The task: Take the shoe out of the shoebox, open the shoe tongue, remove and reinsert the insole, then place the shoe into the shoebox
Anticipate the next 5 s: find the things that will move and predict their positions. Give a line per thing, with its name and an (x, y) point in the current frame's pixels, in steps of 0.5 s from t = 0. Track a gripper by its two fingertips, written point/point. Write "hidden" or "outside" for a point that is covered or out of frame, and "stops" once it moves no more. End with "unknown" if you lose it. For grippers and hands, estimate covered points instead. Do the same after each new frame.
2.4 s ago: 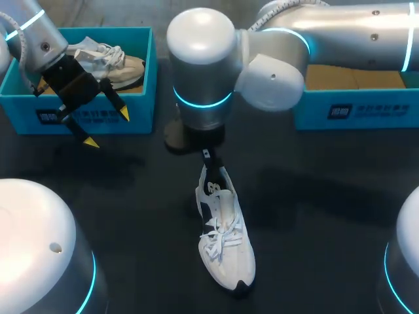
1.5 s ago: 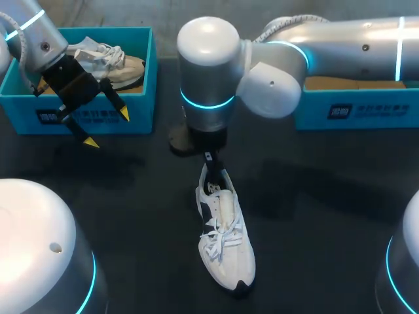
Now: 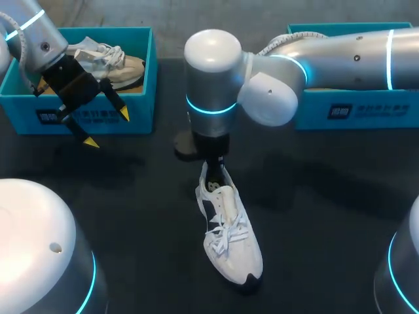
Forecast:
white sneaker with black toe tip: (230, 228) (229, 225) (240, 195) (268, 160) (297, 144) (325, 127) (346, 110) (366, 92) (393, 65) (404, 50) (398, 49)
robot's right gripper: (213, 177)/(211, 171) (213, 170)/(211, 163) (225, 140)/(224, 133) (253, 105)/(251, 98) (263, 102)/(261, 95) (298, 76)/(296, 69) (342, 47)/(339, 41) (347, 42)/(344, 36) (372, 19)/(370, 13) (388, 8)/(386, 3) (401, 10)/(401, 4)

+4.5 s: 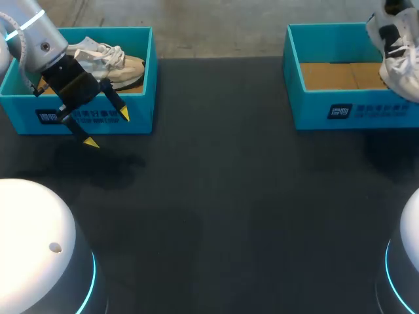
white sneaker with black toe tip: (404, 50) (398, 49) (387, 37) (377, 25) (373, 20) (371, 20) (369, 18) (368, 20) (368, 25) (368, 30) (369, 35)
robot's right gripper: (388, 8)/(386, 3) (401, 10)/(401, 4) (414, 8)/(418, 4) outside outside (418, 19)/outside outside outside (417, 34)/outside (418, 37)/outside outside

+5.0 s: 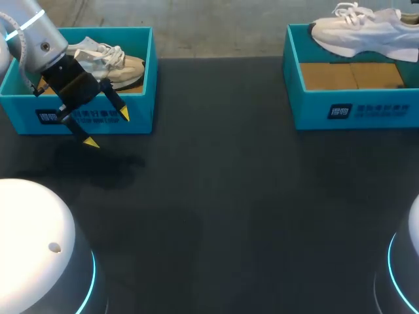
white sneaker with black toe tip: (369, 35) (368, 47) (365, 51) (364, 58) (364, 65) (364, 69) (364, 73) (364, 77) (363, 83) (363, 87) (362, 90)
robot's right gripper: outside (416, 51)/outside (413, 55)/outside (409, 63)/(416, 63) (409, 68)/(416, 68) (413, 72)/outside (412, 74)/(418, 74) (411, 82)/(418, 82) (409, 88)/(415, 87) (407, 94)/(414, 94) (405, 98)/(412, 98)

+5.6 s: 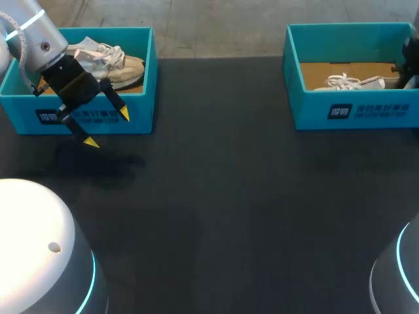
robot's left gripper: (125, 121)/(99, 144) (125, 121)/(99, 144) (125, 121)/(99, 144) (125, 121)/(99, 144) (125, 121)/(99, 144) (125, 121)/(99, 144) (125, 123)/(98, 146) (112, 89)/(87, 113) (89, 60)/(62, 83) (69, 45)/(38, 63) (56, 41)/(22, 54)
robot's right gripper: (401, 98)/(413, 98) (392, 89)/outside (399, 73)/outside (404, 47)/outside (400, 39)/outside (383, 49)/outside stops

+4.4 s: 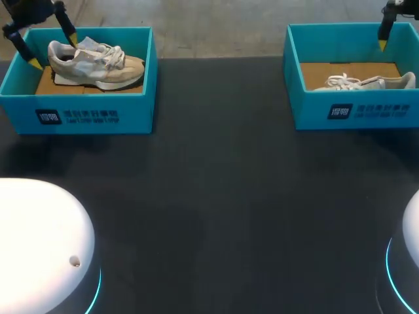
robot's left gripper: (72, 48)/(42, 67) (56, 42)/(22, 55) (57, 37)/(23, 48) (60, 37)/(27, 40) (55, 33)/(23, 35) (55, 28)/(23, 30) (54, 31)/(23, 31) (57, 37)/(27, 35) (62, 43)/(33, 40) (63, 46)/(35, 43) (64, 49)/(38, 46)

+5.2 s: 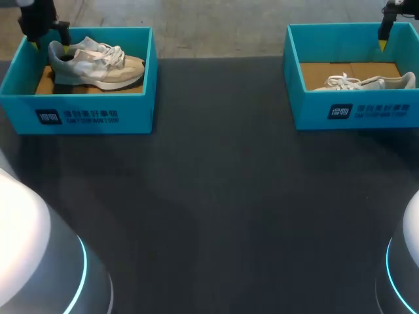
white and beige sneaker: (96, 65) (96, 65) (96, 65) (96, 65) (96, 66) (97, 66) (96, 62) (93, 55) (86, 39) (79, 22) (76, 15)
robot's left gripper: (65, 50)/(40, 47) (66, 54)/(42, 51) (67, 58)/(45, 55) (68, 62)/(46, 59) (67, 65)/(47, 63) (59, 66)/(53, 65) (59, 65)/(53, 65) (53, 56)/(48, 55) (45, 38)/(39, 38) (30, 24)/(23, 24) (27, 17)/(20, 17)

